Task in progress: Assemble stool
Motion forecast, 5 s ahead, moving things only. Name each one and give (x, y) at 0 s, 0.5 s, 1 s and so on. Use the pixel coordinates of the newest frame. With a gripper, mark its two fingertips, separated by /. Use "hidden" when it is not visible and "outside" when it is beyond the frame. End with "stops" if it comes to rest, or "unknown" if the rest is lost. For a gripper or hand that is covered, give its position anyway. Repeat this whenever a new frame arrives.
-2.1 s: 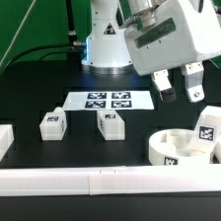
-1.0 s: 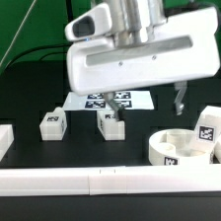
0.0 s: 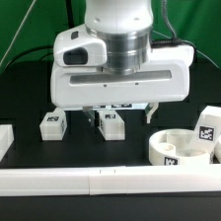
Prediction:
white stool leg: (111, 124) (111, 124) (111, 124) (111, 124) (111, 124) (112, 124) (118, 115) (128, 100) (136, 95) (146, 88) (142, 91)
gripper: (99, 124)/(140, 122) (101, 121)/(140, 118) (100, 123)/(137, 121) (97, 125)/(133, 123) (97, 126)/(129, 124) (104, 125)/(122, 124) (106, 123)/(124, 122) (120, 94)/(140, 94) (139, 77)/(161, 76) (137, 76)/(160, 75) (133, 72)/(156, 74)

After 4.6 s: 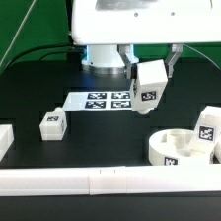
white stool leg: (148, 86) (141, 92) (156, 97) (169, 101) (170, 107) (171, 109) (173, 112) (172, 119) (170, 124) stops
gripper: (137, 77)/(160, 76) (129, 75)/(152, 77) (160, 84)/(180, 86) (157, 84)/(176, 87) (169, 93)/(187, 95) (148, 93)/(168, 94) (167, 96)/(185, 97) (162, 104)/(181, 104) (160, 112)/(178, 112) (160, 112)/(178, 113) (151, 112)/(187, 113)

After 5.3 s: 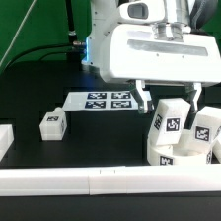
white stool leg: (169, 125) (169, 125) (169, 125) (169, 125) (169, 125) (169, 125) (169, 125) (169, 125) (170, 126) (172, 127) (175, 129)
white stool leg: (205, 131) (205, 131) (205, 131) (205, 131) (205, 131) (205, 131) (205, 131) (205, 131) (205, 131) (207, 131) (210, 130)
gripper: (151, 112)/(187, 113) (160, 93)/(195, 91) (132, 79)/(171, 73) (141, 82)/(180, 74) (153, 88)/(181, 80) (177, 100)/(185, 90) (177, 105)/(167, 93) (182, 118)/(167, 103) (173, 119)/(166, 108) (167, 117)/(173, 110) (167, 118)/(185, 114)

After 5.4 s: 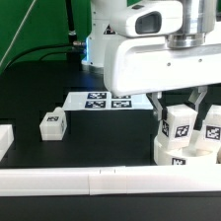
white stool leg: (177, 129) (184, 134) (193, 136) (203, 136) (206, 136) (197, 136) stops
white stool leg: (213, 130) (213, 126) (206, 122) (198, 121) (194, 121) stops
gripper: (165, 118)/(187, 115) (173, 121)/(197, 121) (185, 122)/(208, 124) (200, 120)/(214, 126) (219, 117)/(219, 125) (219, 108)/outside (216, 95)/outside (205, 91)/outside (201, 100)/outside (199, 113)/outside (197, 122)/(216, 108)

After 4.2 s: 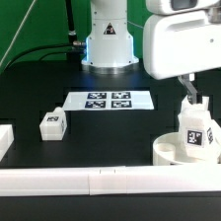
white stool leg: (197, 136) (197, 136) (197, 136) (198, 137) (199, 138) (201, 137) (202, 136) (208, 138) (212, 139) (213, 138) (212, 136)
white stool leg: (193, 121) (193, 121) (193, 121) (196, 121) (200, 121) (201, 121) (197, 120) (196, 121) (191, 121) (188, 119) (185, 119)
gripper: (203, 103)/outside (201, 113)/outside (188, 131)/(209, 117) (185, 139)/(206, 124) (187, 135)/(205, 128) (192, 133)/(218, 132) (190, 131)/(214, 133) (203, 128)/(217, 135) (214, 128)/(218, 136) outside/(216, 136) outside/(216, 135)

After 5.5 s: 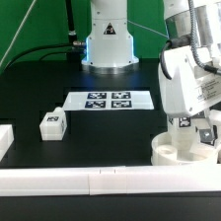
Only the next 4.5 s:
gripper: outside/(214, 137) outside/(211, 94) outside/(212, 98) (175, 82)/(176, 80) (161, 85)/(177, 80) (119, 94)/(149, 87) (81, 100)/(119, 95) (51, 108)/(93, 105) (30, 115)/(71, 113) (35, 119)/(74, 115)

